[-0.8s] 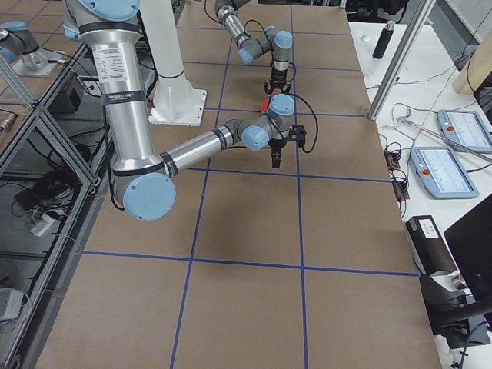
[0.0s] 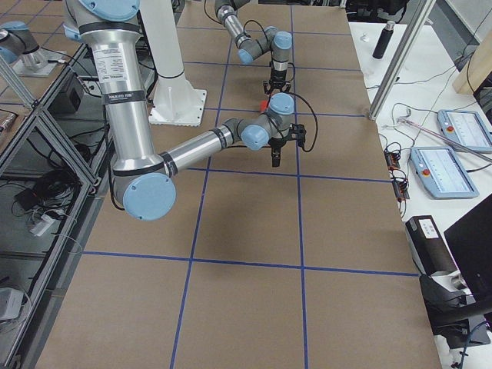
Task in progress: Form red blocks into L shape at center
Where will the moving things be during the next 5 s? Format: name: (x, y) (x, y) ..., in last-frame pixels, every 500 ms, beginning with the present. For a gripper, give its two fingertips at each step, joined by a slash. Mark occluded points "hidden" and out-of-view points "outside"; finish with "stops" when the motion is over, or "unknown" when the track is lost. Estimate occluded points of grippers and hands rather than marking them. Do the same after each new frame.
robot's left gripper: (270, 99)/(279, 100) (269, 99)/(280, 100) (267, 97)/(283, 98) (264, 97)/(280, 99) (261, 96)/(278, 99) (259, 96)/(276, 99) (267, 83)/(284, 86) (266, 53)/(280, 57) (269, 26)/(277, 30) (278, 8)/(281, 13) (282, 1)/(283, 6)
robot's right gripper: (274, 148)/(275, 165) (274, 148)/(275, 165) (274, 148)/(274, 165) (274, 148)/(274, 165) (274, 147)/(275, 165) (274, 147)/(275, 165) (274, 147)/(275, 165) (279, 148)/(279, 166) (288, 150)/(287, 170) (291, 164)/(291, 185) (294, 180)/(296, 203)

